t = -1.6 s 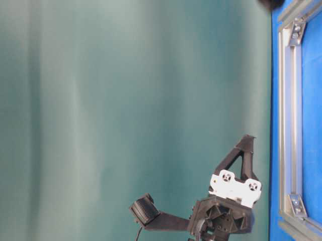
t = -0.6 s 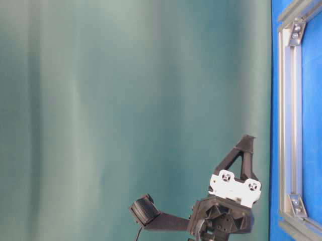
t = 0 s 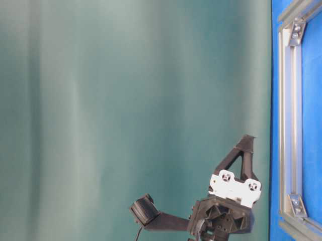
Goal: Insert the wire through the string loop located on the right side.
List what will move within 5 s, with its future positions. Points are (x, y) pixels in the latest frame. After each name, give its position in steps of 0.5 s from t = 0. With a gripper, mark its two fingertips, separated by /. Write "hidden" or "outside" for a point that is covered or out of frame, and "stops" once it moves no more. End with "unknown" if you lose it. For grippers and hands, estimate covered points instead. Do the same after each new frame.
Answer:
left gripper: (253, 136)/(251, 136) (253, 136)/(251, 136) (253, 136)/(251, 136) (253, 136)/(251, 136) (253, 136)/(251, 136) (253, 136)/(251, 136) (253, 136)/(252, 136) (260, 130)/(258, 130) (307, 122)/(304, 123) (312, 104)/(309, 104) (302, 35)/(299, 36)

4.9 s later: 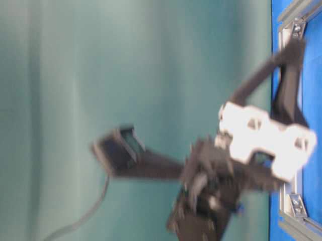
left gripper: (302, 41)/(299, 42) (301, 16)/(298, 16) (301, 0)/(298, 0) outside outside outside outside outside outside outside outside

